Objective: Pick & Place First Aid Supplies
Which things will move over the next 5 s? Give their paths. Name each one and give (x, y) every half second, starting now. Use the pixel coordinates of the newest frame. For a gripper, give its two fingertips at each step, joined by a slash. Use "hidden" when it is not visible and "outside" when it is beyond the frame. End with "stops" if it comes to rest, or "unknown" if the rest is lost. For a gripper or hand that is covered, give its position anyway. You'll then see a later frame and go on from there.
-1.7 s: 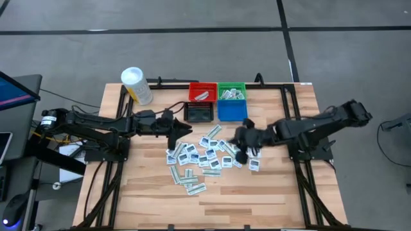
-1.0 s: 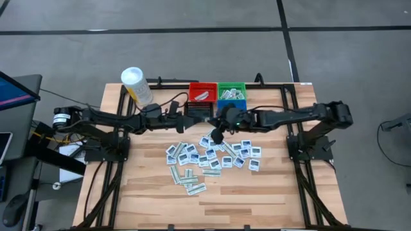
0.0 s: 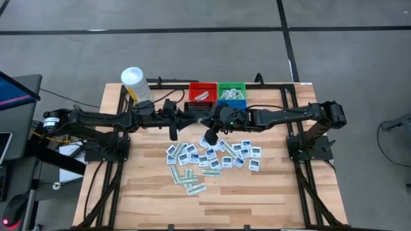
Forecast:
long wrapped bandage: (200, 120) (200, 120) (200, 121) (200, 122) (201, 123) (203, 124) (201, 125) (191, 104) (197, 93) (200, 91) (202, 92)
robot's left gripper: (195, 117)/(195, 121) (198, 123)/(199, 125) (199, 121)/(199, 123) (199, 123)/(199, 123) (199, 122)/(199, 122) (199, 125)/(199, 125) (199, 125)/(199, 125) (190, 101)/(190, 101) (194, 90)/(194, 90) (196, 82)/(197, 82) (198, 89)/(199, 90)
robot's right gripper: (201, 122)/(202, 122) (200, 122)/(200, 121) (199, 124)/(199, 124) (199, 127)/(199, 126) (200, 130)/(202, 125) (206, 121)/(211, 114) (212, 110)/(215, 106) (210, 118)/(212, 115) (214, 115)/(216, 112) (220, 111)/(222, 108) (222, 105)/(223, 102)

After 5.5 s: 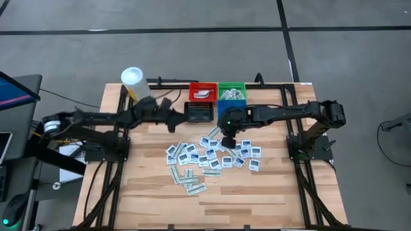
long wrapped bandage: (230, 151) hidden hidden hidden (227, 141) (219, 130) (209, 118) (199, 105) (198, 107) (197, 102) (195, 97)
square alcohol pad packet: (222, 145) (222, 145) (222, 145) hidden (232, 148) stops
square alcohol pad packet: (246, 145) (246, 145) (246, 145) (246, 145) (253, 146) stops
robot's left gripper: (188, 117)/(189, 119) (186, 128)/(187, 131) (186, 130)/(187, 133) (186, 130)/(187, 133) (186, 130)/(187, 132) (186, 121)/(186, 123) (186, 116)/(188, 122) (196, 111)/(200, 120) (195, 105)/(200, 112) (198, 111)/(199, 112) (199, 111)/(199, 111)
robot's right gripper: (221, 132)/(222, 129) (224, 148)/(224, 145) (227, 145)/(227, 142) (231, 148)/(231, 147) (229, 140)/(229, 140) (213, 109)/(213, 109) (211, 94)/(211, 94) (203, 97)/(203, 97) (202, 102)/(202, 102) (201, 104)/(201, 104) (200, 109)/(203, 106)

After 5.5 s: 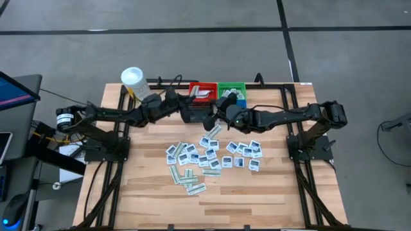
long wrapped bandage: (211, 173) (211, 173) (211, 173) (211, 173) (211, 173) (211, 173) (211, 173) (213, 173) (212, 171) (209, 166) (205, 161)
robot's left gripper: (195, 96)/(196, 96) (201, 92)/(201, 92) (199, 89)/(200, 89) (196, 84)/(199, 87) (197, 99)/(200, 102) (197, 121)/(198, 124) (193, 146)/(195, 149) (192, 152)/(194, 156) (192, 153)/(194, 157) (192, 156)/(193, 160) (194, 151)/(196, 153)
robot's right gripper: (202, 106)/(208, 100) (209, 108)/(211, 102) (214, 104)/(216, 100) (214, 104)/(216, 99) (214, 113)/(216, 108) (215, 139)/(216, 134) (215, 172)/(215, 167) (220, 178)/(219, 173) (222, 176)/(222, 175) (216, 175)/(216, 175) (209, 165)/(209, 165)

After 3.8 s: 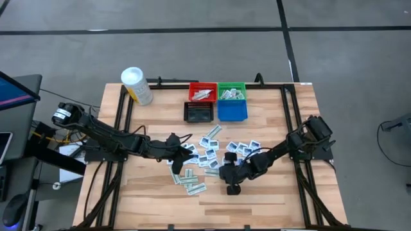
long wrapped bandage: (214, 173) (210, 168) (207, 164) (204, 159) (205, 158) (204, 151) (202, 137) (201, 122) (200, 111) (202, 103) (203, 95)
robot's left gripper: (192, 153)/(193, 156) (192, 156)/(193, 159) (193, 154)/(195, 157) (195, 149)/(197, 151) (196, 147)/(197, 149) (202, 150)/(203, 151) (204, 144)/(204, 144) (204, 128)/(204, 128) (193, 97)/(193, 97) (202, 80)/(202, 80) (204, 78)/(206, 79)
robot's right gripper: (222, 177)/(222, 173) (221, 177)/(221, 177) (211, 167)/(211, 167) (211, 164)/(211, 164) (211, 163)/(211, 163) (210, 157)/(210, 157) (209, 154)/(209, 153) (209, 144)/(210, 138) (213, 126)/(214, 120) (218, 108)/(219, 104) (223, 101)/(224, 97)

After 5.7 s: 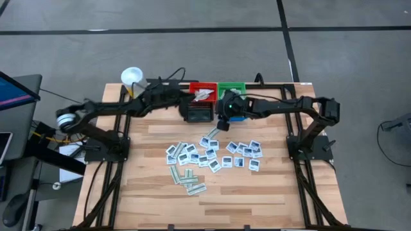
long wrapped bandage: (213, 132) hidden hidden hidden hidden (206, 120) (203, 130) (202, 127) (202, 126) (202, 123) (202, 119)
robot's left gripper: (194, 96)/(196, 98) (187, 118)/(188, 120) (188, 122)/(188, 124) (188, 123)/(188, 125) (188, 125)/(188, 127) (188, 122)/(188, 124) (188, 114)/(189, 119) (192, 116)/(192, 123) (200, 120)/(199, 126) (204, 124)/(203, 128) (204, 126)/(204, 127)
robot's right gripper: (214, 113)/(215, 108) (211, 138)/(211, 133) (210, 138)/(212, 134) (213, 144)/(213, 142) (212, 139)/(212, 139) (203, 125)/(203, 125) (203, 131)/(203, 131) stops

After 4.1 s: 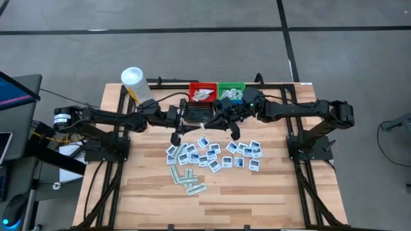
long wrapped bandage: (202, 126) (202, 122) (202, 118) (202, 115) (203, 101) (204, 87) (204, 84) (204, 88) (203, 92) stops
robot's left gripper: (202, 122)/(200, 127) (204, 124)/(203, 128) (204, 125)/(204, 126) (204, 111)/(204, 112) (205, 94)/(205, 94) (206, 82)/(206, 82) (204, 80)/(205, 82) (204, 85)/(205, 88) (194, 103)/(195, 106) (184, 137)/(183, 140) (181, 154)/(180, 158)
robot's right gripper: (205, 128)/(205, 128) (205, 127)/(205, 127) (205, 129)/(204, 128) (206, 120)/(205, 113) (213, 104)/(214, 99) (218, 94)/(220, 89) (222, 93)/(224, 89) (222, 96)/(224, 92) (217, 109)/(218, 104) (209, 140)/(208, 134) (203, 174)/(202, 168)

